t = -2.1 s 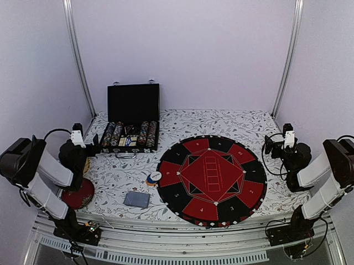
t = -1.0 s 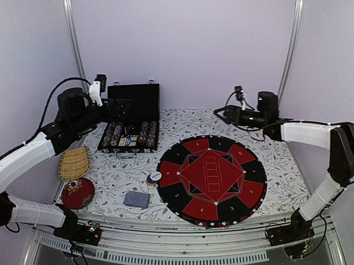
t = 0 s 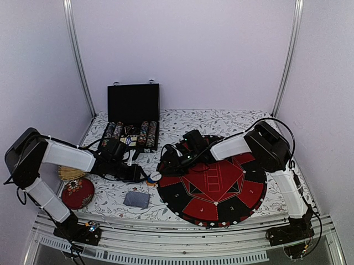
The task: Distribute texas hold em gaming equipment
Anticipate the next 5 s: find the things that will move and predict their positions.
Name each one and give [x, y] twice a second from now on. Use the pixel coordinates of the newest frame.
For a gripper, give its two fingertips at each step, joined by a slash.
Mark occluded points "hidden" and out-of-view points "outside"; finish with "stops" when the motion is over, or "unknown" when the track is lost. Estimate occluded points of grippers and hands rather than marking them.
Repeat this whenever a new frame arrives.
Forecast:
robot's left gripper: [141, 179]/[148, 179] [147, 179]/[153, 179] [150, 179]/[154, 179] [150, 179]/[155, 179] [146, 176]/[157, 179] [150, 173]/[162, 178] [152, 175]/[162, 180] [150, 176]/[158, 181] [148, 175]/[157, 180] [149, 179]/[159, 186] [147, 180]/[157, 186]
robot's right gripper: [159, 174]/[162, 176] [159, 175]/[159, 176] [158, 175]/[159, 176] [157, 175]/[158, 176] [164, 173]/[166, 174] [170, 167]/[171, 168] stops

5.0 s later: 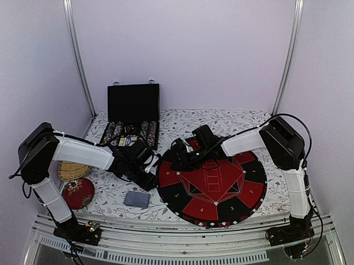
white dealer button: hidden hidden hidden hidden [156, 173] [156, 173] hidden [159, 166] [157, 154] stops
robot's left gripper: [147, 180]/[157, 186] [148, 179]/[156, 185] [148, 179]/[156, 184] [150, 173]/[157, 178] [151, 172]/[159, 177] [151, 172]/[158, 177] [149, 169]/[158, 176] [145, 155]/[152, 161] [152, 154]/[154, 158] [150, 158]/[150, 161] [151, 159]/[153, 163]
robot's right gripper: [170, 169]/[172, 169] [170, 169]/[172, 169] [170, 169]/[172, 170] [168, 169]/[171, 170] [159, 169]/[162, 170] [155, 174]/[158, 176] [155, 172]/[156, 172] [165, 151]/[165, 152] [159, 154]/[159, 154] stops

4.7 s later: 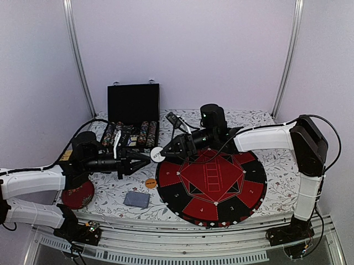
white dealer button: [158, 155] [156, 155] [156, 154] [156, 153] [155, 154] [155, 155] [157, 155] [157, 155] [156, 157] [154, 161] [148, 169]
robot's left gripper: [150, 159]/[151, 161] [153, 159]/[154, 163] [154, 160]/[154, 161] [154, 160]/[154, 160] [153, 160]/[153, 161] [150, 158]/[150, 162] [149, 159]/[150, 160] [152, 159]/[153, 162] [154, 161]/[154, 161] [150, 168]/[150, 168] [143, 180]/[143, 180]
robot's right gripper: [160, 155]/[160, 155] [158, 156]/[158, 156] [158, 155]/[157, 154] [156, 155]/[156, 154] [157, 155]/[157, 155] [157, 155]/[157, 155] [157, 156]/[157, 155] [158, 157]/[157, 156] [158, 156]/[157, 155] [155, 162]/[155, 161] [155, 177]/[156, 177]

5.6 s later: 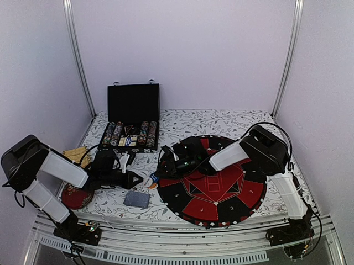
white dealer button: [142, 177] hidden hidden hidden hidden hidden [145, 177] hidden hidden hidden [184, 203]
robot's left gripper: [143, 179]/[143, 179] [140, 177]/[144, 178] [139, 175]/[152, 180] [139, 179]/[151, 185] [140, 181]/[150, 186] [142, 182]/[150, 185] [140, 172]/[148, 176] [149, 160]/[156, 167] [151, 161]/[158, 169] stops
robot's right gripper: [155, 175]/[157, 176] [161, 172]/[165, 173] [162, 172]/[166, 172] [162, 172]/[167, 172] [163, 172]/[167, 172] [163, 172]/[167, 171] [162, 168]/[166, 168] [160, 158]/[164, 160] [153, 161]/[157, 163] [149, 161]/[152, 162] [151, 164]/[151, 164]

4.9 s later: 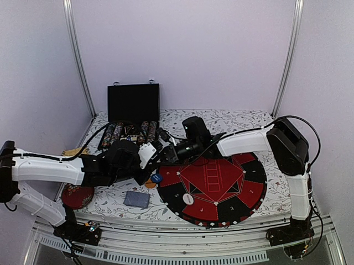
white dealer button: [188, 199] hidden hidden hidden [202, 213] [218, 214] [224, 217] [226, 219] stops
robot's left gripper: [152, 161]/[157, 167] [146, 159]/[155, 166] [129, 155]/[142, 160] [129, 156]/[143, 161] [129, 157]/[142, 163] [129, 157]/[142, 163] [130, 157]/[143, 163] [130, 156]/[144, 162] [132, 160]/[147, 166] [143, 170]/[156, 177] [151, 174]/[165, 184]
robot's right gripper: [151, 164]/[152, 165] [165, 166]/[170, 165] [165, 215]/[175, 200] [174, 210]/[181, 200] [191, 211]/[197, 204] [214, 210]/[221, 206] [222, 209]/[230, 206] [226, 209]/[238, 203] [199, 182]/[217, 180] [170, 168]/[178, 170] [173, 168]/[182, 168]

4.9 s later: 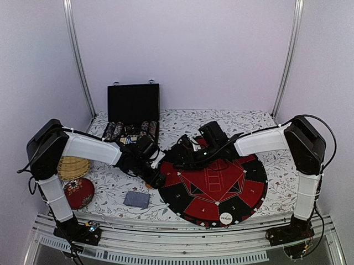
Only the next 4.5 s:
robot's left gripper: [151, 173]/[165, 184] [154, 176]/[163, 183] [153, 172]/[161, 178] [159, 166]/[166, 173] [160, 166]/[167, 172] [162, 159]/[169, 164] [166, 162]/[173, 167] [164, 161]/[172, 166] [159, 156]/[167, 161] [160, 154]/[170, 160]
robot's right gripper: [173, 168]/[181, 169] [174, 168]/[182, 168] [174, 165]/[182, 165] [177, 160]/[185, 161] [193, 149]/[202, 151] [194, 152]/[203, 153] [194, 153]/[204, 155] stops

